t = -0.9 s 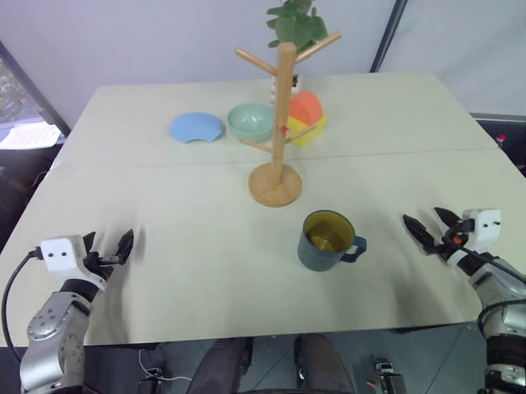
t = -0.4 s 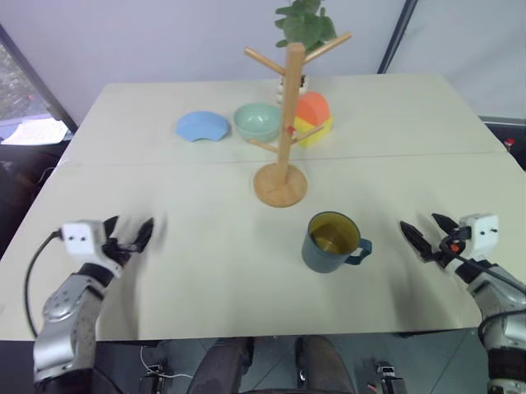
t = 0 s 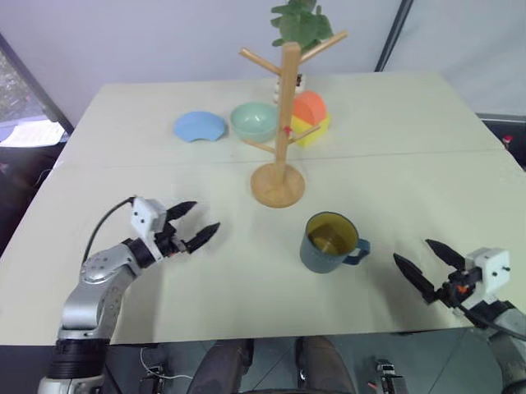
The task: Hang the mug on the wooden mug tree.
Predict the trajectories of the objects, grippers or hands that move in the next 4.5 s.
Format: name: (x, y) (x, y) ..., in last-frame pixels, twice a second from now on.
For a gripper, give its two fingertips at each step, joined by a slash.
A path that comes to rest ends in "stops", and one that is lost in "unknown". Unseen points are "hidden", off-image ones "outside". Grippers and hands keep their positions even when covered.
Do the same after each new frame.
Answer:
blue mug with yellow interior: (331, 242) (331, 242) (333, 242) (331, 243) (337, 251) (317, 214) (290, 170) (281, 162) stops
left gripper: (197, 202)/(220, 222) (252, 227)/(265, 267) (264, 234)/(275, 278) (264, 235)/(275, 278) (263, 235)/(274, 279) (243, 212)/(258, 252) (221, 184)/(241, 219) (217, 173)/(240, 207) (208, 155)/(234, 188) (181, 172)/(211, 191)
right gripper: (393, 253)/(425, 239) (359, 260)/(391, 246) (347, 261)/(378, 247) (345, 256)/(374, 237) (351, 248)/(363, 239) (331, 195)/(336, 189) (307, 139)/(311, 133) (296, 135)/(301, 127) (295, 142)/(301, 135) (330, 168)/(347, 159)

